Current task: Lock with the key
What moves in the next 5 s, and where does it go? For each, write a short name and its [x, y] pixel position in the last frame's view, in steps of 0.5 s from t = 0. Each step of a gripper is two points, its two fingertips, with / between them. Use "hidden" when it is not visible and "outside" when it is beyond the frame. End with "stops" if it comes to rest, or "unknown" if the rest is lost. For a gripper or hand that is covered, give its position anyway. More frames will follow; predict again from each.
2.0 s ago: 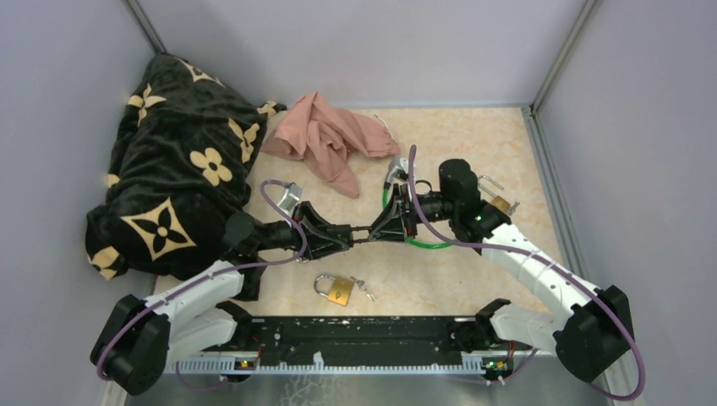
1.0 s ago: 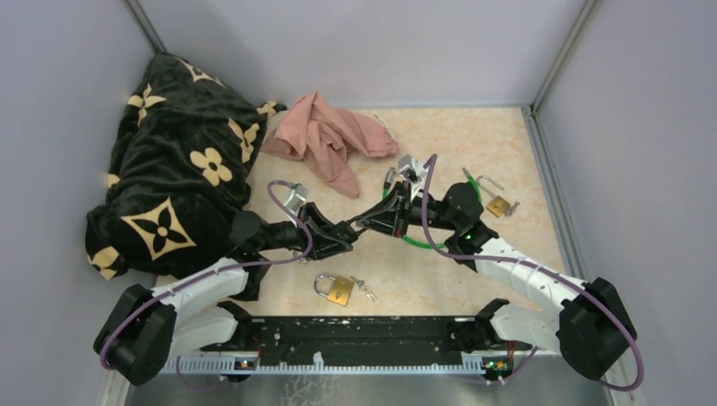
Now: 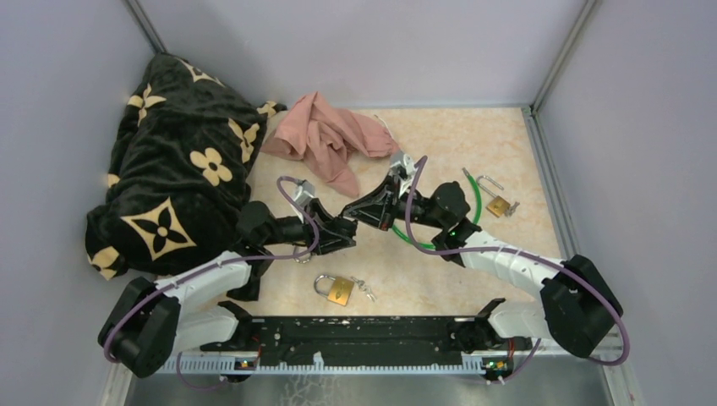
black padlock: [346, 224] [347, 233] [349, 231] [350, 227] [350, 225] [349, 222] [348, 219] [345, 219] [330, 233] [315, 247] [314, 248]
black-headed keys on ring: hidden [347, 262] [342, 254] [334, 243] [332, 240] [330, 238] [330, 237] [330, 236] hidden hidden hidden
robot's left gripper: [356, 232]/[356, 239] [365, 243]/[365, 251] [362, 235]/[362, 243] [354, 226]/[354, 234] [353, 225]/[353, 233] [356, 222]/[356, 230] [357, 218]/[358, 225] [352, 219]/[353, 226] [337, 240]/[338, 250] [323, 244]/[324, 256] [325, 246]/[326, 258]
robot's right gripper: [343, 211]/[343, 210] [336, 220]/[336, 219] [343, 215]/[344, 214] [356, 224]/[357, 223] [355, 228]/[356, 227] [353, 224]/[354, 223] [353, 217]/[354, 216] [348, 214]/[349, 212] [332, 248]/[334, 237] [334, 254]/[335, 218] [320, 230]/[326, 200]

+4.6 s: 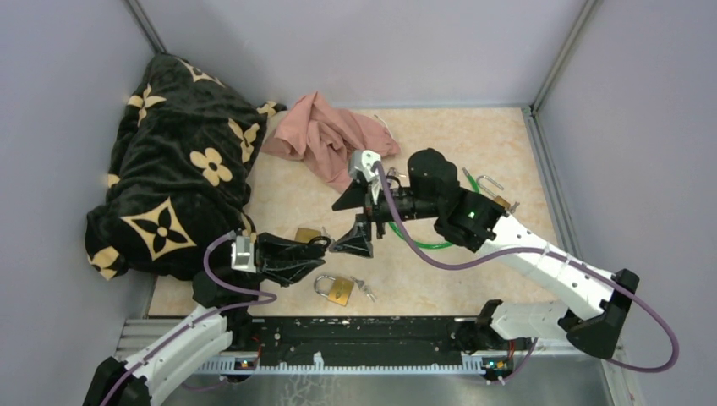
black padlock: [314, 248] [314, 248] [314, 248] [315, 249] [317, 251] [345, 250] [351, 217] [339, 213] stops
black-headed keys on ring: hidden hidden hidden hidden hidden [328, 261] [328, 226] [312, 224] [309, 225] [308, 222] hidden
robot's left gripper: [322, 245]/[324, 257] [325, 246]/[326, 258] [325, 248]/[326, 260] [325, 249]/[326, 261] [326, 251]/[327, 262] [330, 236]/[334, 264] [332, 219]/[337, 247] [319, 215]/[322, 242] [321, 203]/[321, 234] [337, 209]/[335, 230] [343, 213]/[341, 224]
robot's right gripper: [328, 247]/[331, 209] [312, 238]/[316, 207] [321, 253]/[322, 231] [317, 250]/[317, 237] [322, 248]/[322, 247] [351, 244]/[351, 243] [363, 213]/[363, 212] [354, 208]/[354, 207] stops

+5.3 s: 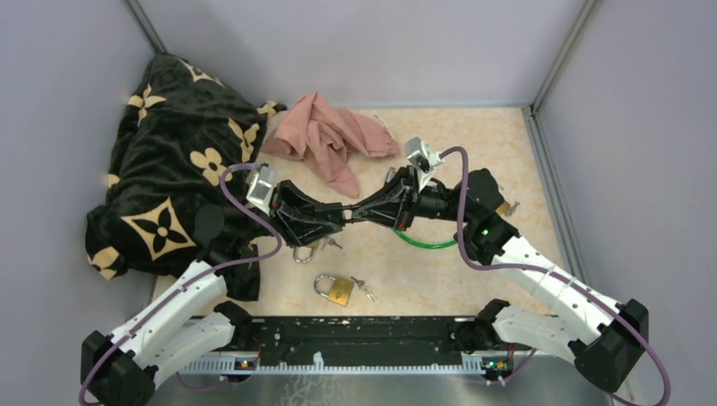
black padlock: [337, 214] [339, 223] [339, 230] [335, 225] [331, 221] [328, 219] [330, 219] [336, 218] [339, 213] stops
robot's left gripper: [342, 213]/[341, 224] [336, 221]/[335, 231] [336, 229]/[335, 240] [337, 228]/[335, 238] [335, 223]/[333, 234] [331, 217]/[330, 229] [334, 219]/[333, 231] [341, 212]/[340, 223] [350, 213]/[348, 224] [342, 205]/[341, 215] [346, 207]/[345, 217]
robot's right gripper: [352, 209]/[352, 207] [355, 235]/[355, 210] [359, 232]/[359, 222] [353, 232]/[353, 231] [345, 225]/[345, 224] [340, 221]/[340, 220] [342, 222]/[342, 221] [344, 214]/[344, 213] [351, 205]/[352, 204] [350, 220]/[351, 219] [353, 221]/[353, 220]

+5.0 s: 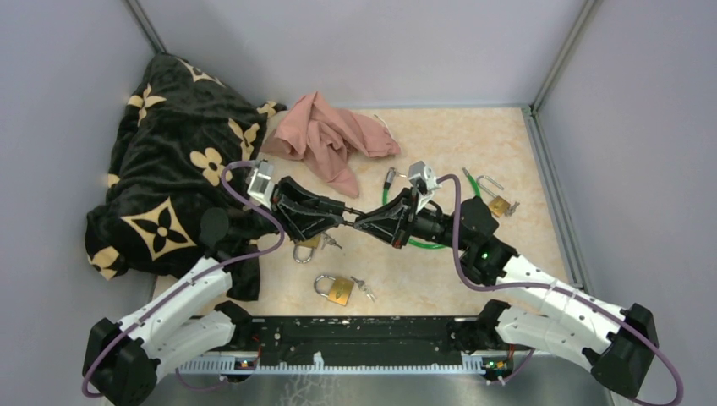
black padlock: [341, 212] [342, 216] [338, 212] [336, 209] [334, 207] [334, 210] [338, 214] [335, 210] [336, 202] [338, 194] [343, 187]
black-headed keys on ring: hidden hidden hidden hidden hidden hidden [320, 232] [317, 229] [316, 221] [314, 214] [317, 204]
robot's left gripper: [346, 208]/[345, 218] [347, 212]/[347, 223] [347, 209]/[346, 219] [356, 220]/[354, 229] [346, 210]/[345, 219] [346, 215]/[345, 224] [345, 216]/[344, 225] [343, 211]/[343, 219] [342, 203]/[343, 212] [344, 194]/[345, 202] [350, 184]/[351, 193]
robot's right gripper: [353, 222]/[353, 221] [353, 225]/[353, 224] [347, 217]/[347, 215] [339, 200]/[340, 199] [341, 198]/[342, 197] [343, 204]/[343, 203] [348, 215]/[349, 214] [343, 209]/[344, 208] [341, 207]/[341, 207] [340, 194]/[341, 193] [346, 185]/[346, 184]

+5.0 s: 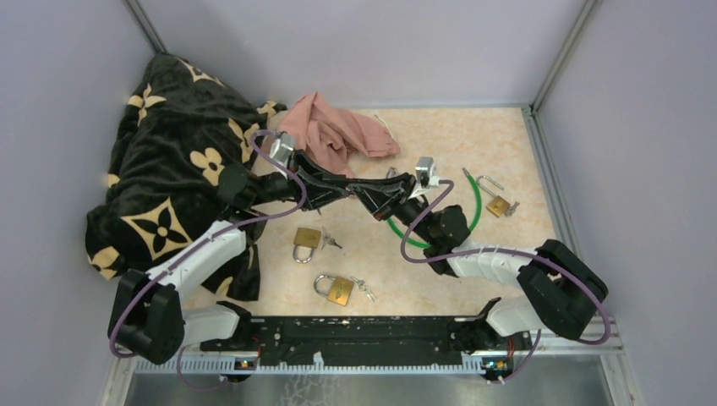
black padlock: [344, 186] [341, 188] [343, 203] [344, 210] [349, 217] [354, 224] [358, 232] [360, 239] [355, 244] [348, 249] [343, 252]
black-headed keys on ring: [317, 203] [314, 203] [311, 210] hidden hidden hidden hidden [344, 252] [339, 256] [333, 261] [328, 265]
robot's left gripper: [351, 185]/[351, 193] [348, 187]/[347, 197] [347, 198]/[345, 207] [353, 211]/[352, 219] [360, 218]/[360, 226] [375, 212]/[375, 221] [377, 219]/[377, 229] [372, 231]/[371, 240] [360, 236]/[360, 244] [354, 241]/[354, 248] [352, 242]/[353, 249]
robot's right gripper: [346, 185]/[346, 184] [341, 189]/[341, 188] [336, 206]/[336, 205] [341, 219]/[342, 217] [349, 226]/[349, 225] [344, 237]/[344, 236] [349, 242]/[349, 241] [357, 252]/[357, 251] [356, 249]/[357, 241] [362, 255]/[364, 235] [348, 262]/[351, 245]

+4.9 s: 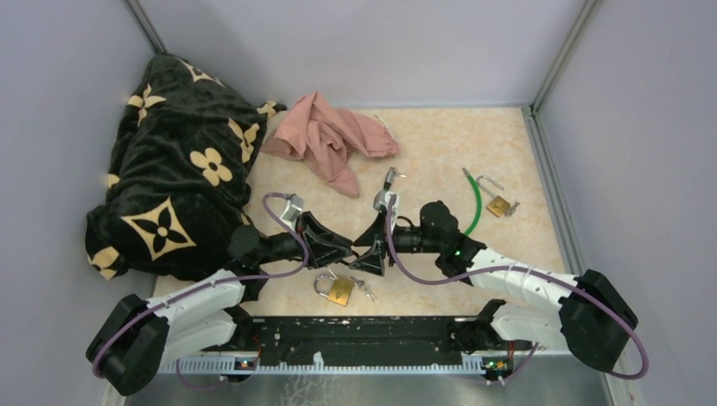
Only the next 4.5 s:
black padlock: [343, 252] [343, 252] [354, 254] [363, 258] [363, 259] [363, 255] [366, 248] [358, 252] stops
black-headed keys on ring: [328, 265] [328, 265] [335, 254] [339, 256] [335, 261] [329, 257] [309, 243] [304, 250] hidden hidden
robot's left gripper: [352, 242]/[353, 249] [351, 242]/[352, 249] [343, 236]/[346, 266] [341, 240]/[340, 260] [347, 252]/[346, 262] [340, 249]/[340, 249] [314, 227]/[314, 227] [302, 241]/[306, 239] [286, 231]/[305, 222] [277, 214]/[296, 208]
robot's right gripper: [349, 264]/[352, 244] [344, 256]/[344, 254] [362, 257]/[362, 256] [372, 261]/[372, 260] [371, 261]/[372, 260] [372, 257]/[372, 256] [375, 252]/[376, 252] [362, 257]/[364, 257] [385, 215]/[414, 208] [491, 202]/[513, 212]

